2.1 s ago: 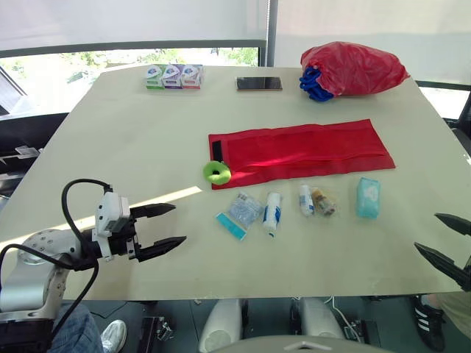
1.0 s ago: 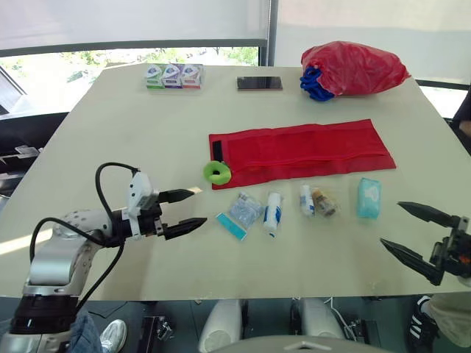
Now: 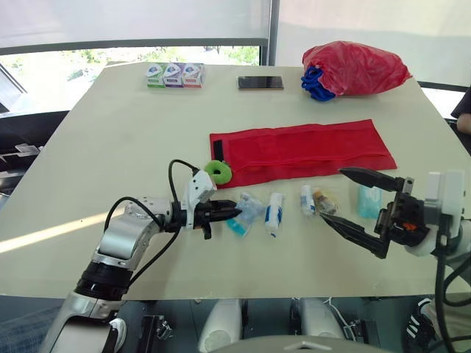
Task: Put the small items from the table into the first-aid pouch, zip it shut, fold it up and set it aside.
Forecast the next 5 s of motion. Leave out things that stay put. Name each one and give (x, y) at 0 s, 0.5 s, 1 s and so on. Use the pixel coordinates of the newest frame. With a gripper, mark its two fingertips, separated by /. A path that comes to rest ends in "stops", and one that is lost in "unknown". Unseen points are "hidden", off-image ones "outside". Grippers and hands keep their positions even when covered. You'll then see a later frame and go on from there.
red fabric first-aid pouch: (298, 153) (298, 153) (297, 152) (295, 151) (294, 151) (294, 151) (294, 151) (295, 151) (303, 152) stops
green ring: (217, 173) (217, 173) (215, 172) (213, 171) (212, 171) hidden hidden hidden (227, 177) (233, 178) (230, 178)
clear packet with blue strip: (246, 214) (244, 182) (256, 167) (271, 157) (286, 154) (301, 162) (309, 169) (289, 177) (270, 179) (261, 189) (256, 183)
large white and blue bandage roll: (274, 213) (262, 211) (258, 211) (256, 211) (255, 211) (255, 211) (255, 211) (255, 211) (256, 211) (261, 213) (262, 204)
left gripper: (238, 204)/(242, 211) (235, 175)/(238, 178) (246, 161)/(248, 164) (261, 152)/(263, 154) (264, 148)/(267, 152) (252, 155)/(257, 163) (242, 160)/(247, 171) (244, 163)/(246, 166) (252, 161)/(255, 164) (260, 163)/(262, 166) (256, 165)/(258, 169)
right gripper: (339, 170)/(319, 213) (327, 165)/(305, 198) (308, 158)/(292, 179) (287, 151)/(280, 160) (280, 149)/(278, 152) (295, 157)/(293, 159) (303, 165)/(301, 167) (283, 173)/(281, 175) (266, 174)/(264, 176) (258, 183)/(256, 185) (253, 177)/(251, 179)

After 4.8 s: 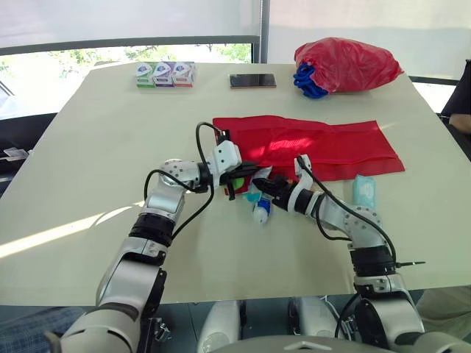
clear packet with blue strip: (258, 185) (254, 180) (254, 174) (254, 174) (258, 187) (263, 189) (269, 189) (272, 187) (267, 181) (261, 175) (260, 173)
large white and blue bandage roll: (262, 207) (261, 200) (262, 213) (262, 213) (263, 215) (266, 216) (271, 217) (273, 215) (265, 206) (258, 198) (255, 195)
right gripper: (254, 179)/(252, 181) (251, 174)/(249, 176) (252, 168)/(250, 171) (251, 168)/(249, 171) (249, 166)/(248, 169) (257, 172)/(255, 175) (263, 178)/(261, 181) (267, 182)/(265, 184) (263, 174)/(261, 176) (259, 166)/(257, 169) (258, 165)/(256, 168)

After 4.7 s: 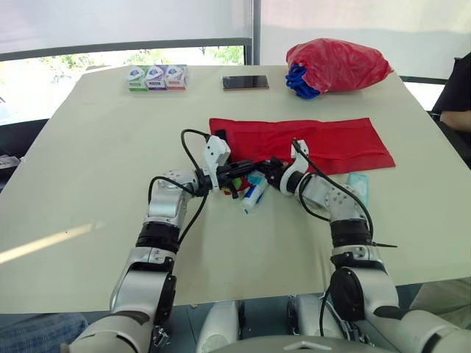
red fabric first-aid pouch: (301, 151) (300, 150) (300, 148) (299, 147) (302, 149) (305, 150) (306, 150) (302, 150) (304, 150) (287, 156) (274, 157)
green ring: (230, 180) (232, 182) (234, 184) (235, 186) (235, 186) (235, 187) (236, 187) (233, 185) (232, 184) (208, 183) (189, 176)
clear packet with blue strip: (259, 173) (261, 173) (263, 173) (265, 174) (266, 175) (266, 177) (263, 172) (256, 166) (255, 166) (232, 166) (214, 161)
large white and blue bandage roll: (255, 194) (255, 196) (256, 199) (257, 201) (258, 201) (258, 201) (257, 201) (252, 201) (254, 205) (251, 205) (246, 206)
left gripper: (254, 163)/(256, 166) (256, 164)/(258, 166) (258, 164)/(260, 167) (260, 164)/(262, 167) (260, 165)/(262, 168) (261, 167)/(263, 169) (263, 168)/(265, 170) (258, 166)/(261, 169) (258, 166)/(260, 169) (234, 167)/(237, 170) (218, 162)/(222, 176)
right gripper: (258, 163)/(255, 165) (259, 167)/(257, 169) (261, 170)/(258, 172) (262, 174)/(260, 176) (266, 174)/(264, 176) (270, 174)/(268, 176) (266, 175)/(264, 177) (257, 168)/(255, 170) (261, 169)/(259, 171) (309, 169)/(306, 172) (343, 165)/(331, 181)

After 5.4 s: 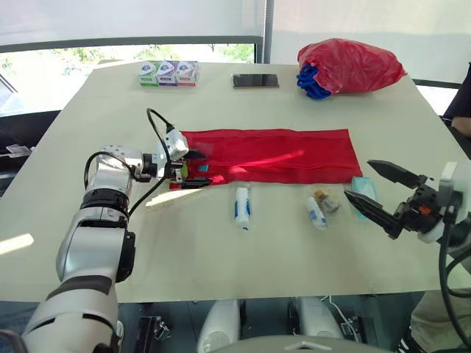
red fabric first-aid pouch: (265, 157) (265, 157) (266, 157) (266, 159) (262, 168) stops
green ring: (175, 169) hidden (176, 167) (173, 170) (168, 179) (166, 182) (166, 182) (166, 182) hidden hidden hidden
clear packet with blue strip: (202, 157) hidden hidden hidden hidden hidden hidden (195, 170) stops
large white and blue bandage roll: (242, 206) (242, 206) (244, 206) (241, 212) (240, 222) (240, 224) (240, 224) (241, 224) (244, 224) (247, 225) (245, 233)
left gripper: (208, 156)/(213, 181) (258, 144)/(264, 173) (263, 149)/(272, 171) (265, 164)/(268, 170) (264, 175)/(267, 179) (264, 176)/(267, 179) (262, 170)/(266, 179) (248, 158)/(247, 186) (233, 190)/(226, 221) (244, 200)/(237, 228) (238, 211)/(237, 217)
right gripper: (366, 162)/(344, 190) (378, 173)/(352, 199) (388, 174)/(360, 200) (386, 171)/(358, 197) (379, 175)/(352, 203) (357, 185)/(337, 218) (330, 188)/(311, 224) (336, 186)/(318, 220) (353, 185)/(337, 224) (356, 185)/(343, 227) (356, 185)/(344, 228)

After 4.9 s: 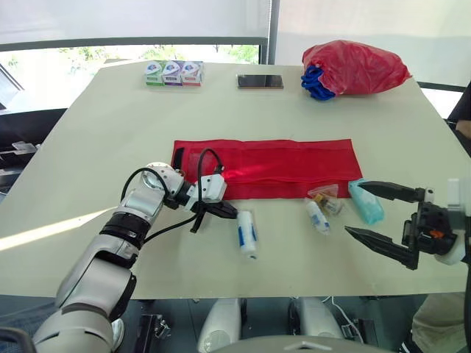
large white and blue bandage roll: (247, 233) (241, 233) (242, 246) (242, 246) (250, 238) (271, 218) (291, 197) (295, 199) (314, 194) (333, 192) (330, 197)
left gripper: (238, 211)/(238, 217) (234, 209)/(233, 215) (219, 218)/(220, 241) (238, 222)/(224, 250) (255, 219)/(236, 247) (269, 205)/(261, 225) (282, 190)/(286, 204) (280, 185)/(279, 203) (259, 168)/(260, 193) (252, 165)/(255, 181) (261, 169)/(264, 172)
right gripper: (357, 185)/(344, 227) (353, 186)/(340, 229) (344, 186)/(333, 228) (343, 183)/(329, 225) (334, 181)/(320, 222) (315, 179)/(302, 217) (296, 176)/(284, 213) (302, 190)/(292, 208) (322, 190)/(313, 202) (341, 189)/(330, 200) (338, 196)/(327, 204)

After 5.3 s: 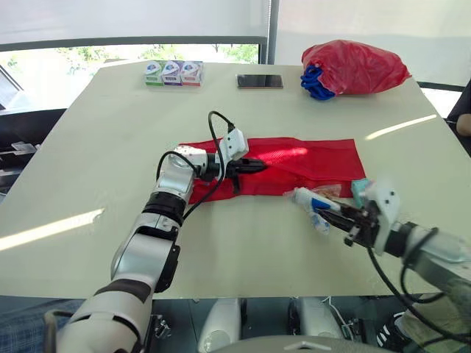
large white and blue bandage roll: (315, 202) (282, 181) (266, 175) (265, 175) (267, 176) (266, 169) (267, 167) (265, 166) (266, 164) (270, 163) (272, 163)
left gripper: (265, 163)/(267, 167) (267, 169)/(269, 173) (267, 170)/(269, 174) (269, 172)/(271, 175) (270, 173)/(272, 176) (269, 172)/(271, 176) (270, 172)/(272, 176) (268, 172)/(270, 175) (268, 170)/(270, 174) (272, 171)/(275, 174) (274, 172)/(277, 175)
right gripper: (322, 202)/(313, 209) (285, 181)/(278, 186) (271, 177)/(262, 186) (269, 182)/(258, 194) (271, 189)/(266, 194) (267, 178)/(265, 181) (285, 179)/(282, 181) (384, 212)/(366, 231) (442, 231)/(414, 263) (390, 221)/(366, 250) (340, 215)/(318, 239)

